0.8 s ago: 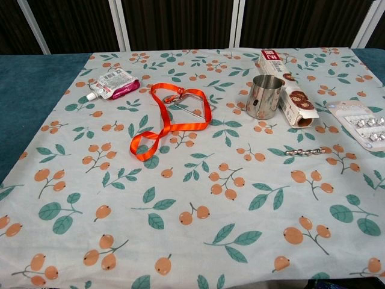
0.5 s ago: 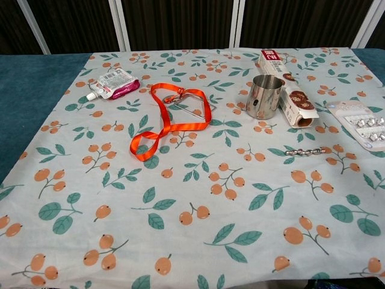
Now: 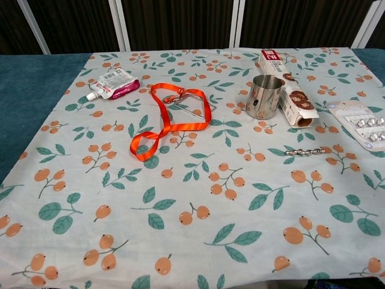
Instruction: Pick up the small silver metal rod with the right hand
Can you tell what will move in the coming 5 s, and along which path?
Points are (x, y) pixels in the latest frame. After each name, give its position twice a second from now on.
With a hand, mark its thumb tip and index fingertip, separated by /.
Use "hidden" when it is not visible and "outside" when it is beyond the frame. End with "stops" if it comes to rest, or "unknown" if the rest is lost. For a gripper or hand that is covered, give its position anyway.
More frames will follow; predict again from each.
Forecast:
right robot hand: outside (384, 60)/(361, 20) (384, 132)/(355, 87) (341, 159)/(319, 126) (325, 156)/(308, 130) (312, 154)/(300, 136) (312, 159)/(303, 145) (311, 159)/(305, 148) (308, 158)/(303, 150) stops

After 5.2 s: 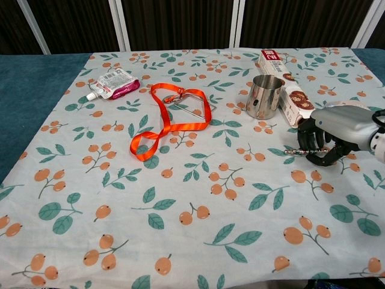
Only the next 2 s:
small silver metal rod: (307, 151) (309, 153) (310, 148) (313, 127) (308, 87)
right robot hand: (307, 156)/(304, 150) (308, 157)/(305, 151) (308, 151)/(307, 146) (309, 130)/(307, 125) (308, 91)/(308, 85)

